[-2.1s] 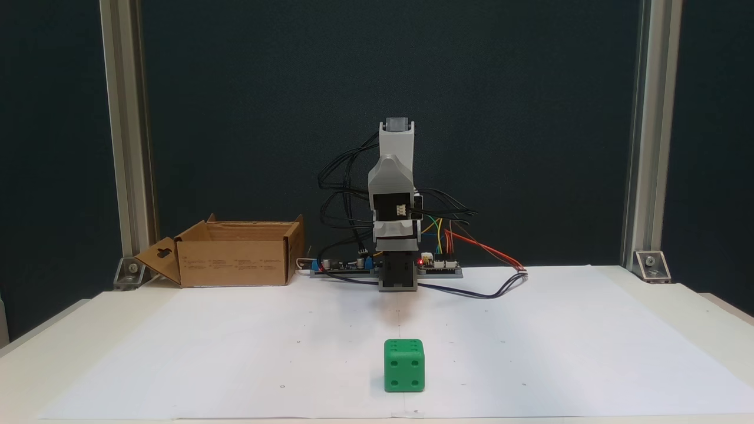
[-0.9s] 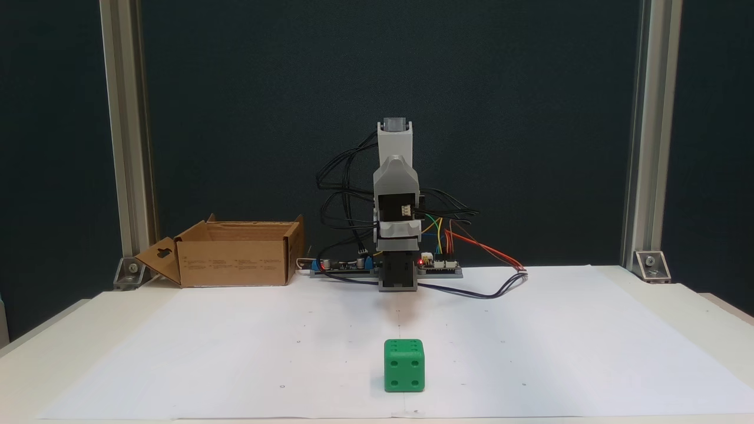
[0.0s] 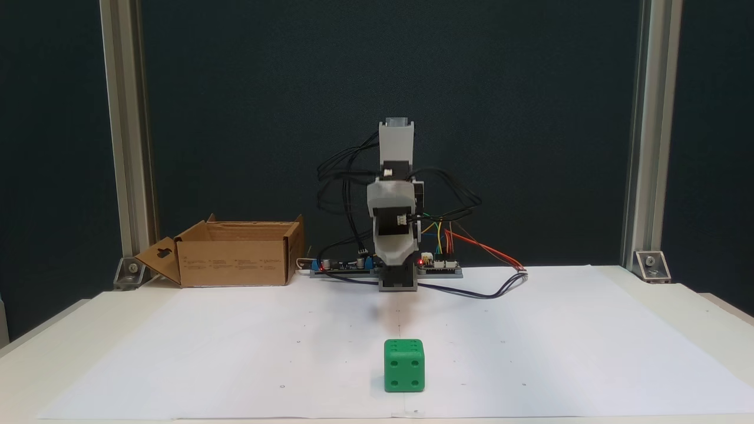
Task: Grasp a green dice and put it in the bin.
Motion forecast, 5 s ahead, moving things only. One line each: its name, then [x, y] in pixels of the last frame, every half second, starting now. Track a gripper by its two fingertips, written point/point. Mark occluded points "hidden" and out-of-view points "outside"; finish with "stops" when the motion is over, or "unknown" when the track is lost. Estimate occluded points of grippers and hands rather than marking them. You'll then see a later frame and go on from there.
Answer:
gripper: [394, 192]/[399, 242] [402, 200]/[405, 236] [397, 235]/[403, 237] [395, 260]/[403, 257] [395, 309]/[404, 295] [395, 319]/[404, 302] [398, 323]/[403, 305] [399, 336]/[404, 315] [405, 346]/[409, 324] [404, 353]/[408, 330] [400, 380]/[405, 350]

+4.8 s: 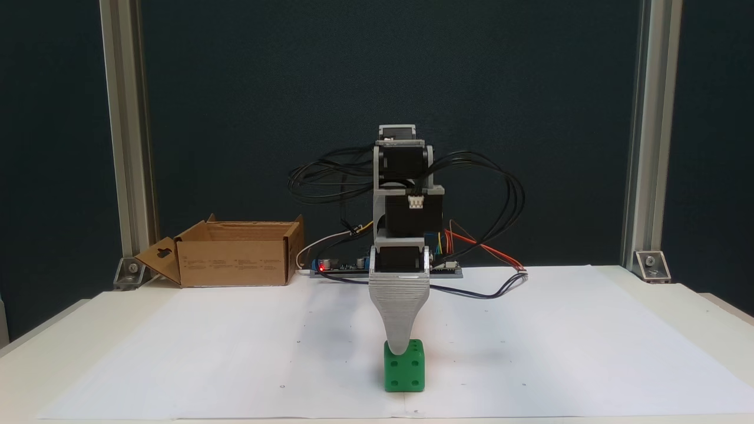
green dice: [404, 365] [404, 365] [404, 365] [404, 365] [403, 365] [400, 359] [396, 312] [336, 212] [254, 188] [240, 214] hidden
gripper: [401, 370]/[405, 343] [400, 385]/[405, 354] [400, 405]/[405, 371] [400, 403]/[404, 377] [399, 407]/[403, 384] [399, 404]/[402, 388] [393, 352]/[397, 341] [339, 234]/[350, 238] [214, 193]/[235, 200] [228, 208]/[246, 211] [234, 245]/[252, 246]

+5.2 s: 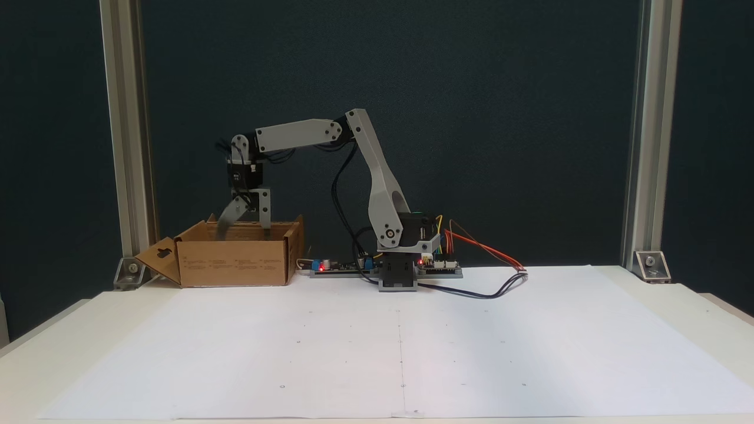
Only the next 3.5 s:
gripper: [224, 246]/[254, 247] [202, 172]/[234, 187] [233, 135]/[268, 166] [419, 137]/[420, 172] [398, 165]/[403, 208] [387, 210]/[394, 254] [389, 216]/[395, 264] [386, 175]/[391, 227]

